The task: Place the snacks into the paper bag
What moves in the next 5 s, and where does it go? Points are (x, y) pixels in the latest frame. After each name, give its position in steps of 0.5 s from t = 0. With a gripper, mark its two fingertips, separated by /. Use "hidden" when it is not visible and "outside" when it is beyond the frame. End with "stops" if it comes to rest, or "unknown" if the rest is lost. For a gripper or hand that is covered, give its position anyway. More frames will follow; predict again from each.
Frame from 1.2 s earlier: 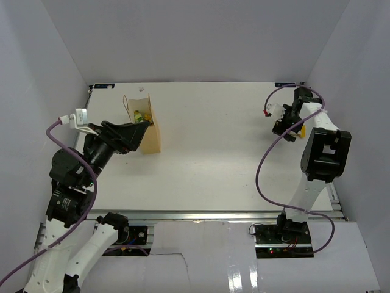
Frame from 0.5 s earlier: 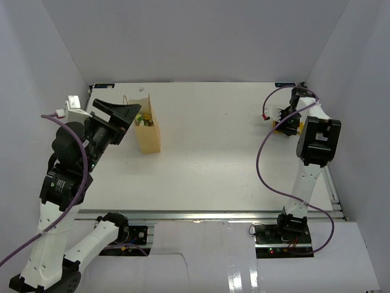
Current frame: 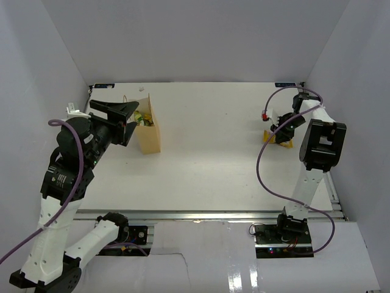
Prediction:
yellow snack packet: (278, 139) (230, 125) (178, 108) (127, 91) (128, 95) (136, 113) (137, 117) stops
robot's left gripper: (136, 122)/(137, 102) (138, 125)/(138, 106) (128, 133)/(126, 116) (123, 138)/(120, 121) (121, 139)/(118, 123) (120, 140)/(117, 124) (123, 139)/(128, 125) (144, 132)/(157, 126) (151, 134)/(165, 131) stops
robot's right gripper: (276, 142)/(277, 140) (237, 134)/(237, 132) (167, 109)/(166, 105) (125, 95)/(126, 92) (128, 101)/(130, 94) (129, 107)/(134, 90) (168, 95)/(178, 71) (232, 123)/(246, 107) (252, 128)/(269, 116) (258, 128)/(278, 119) (263, 129)/(284, 122)

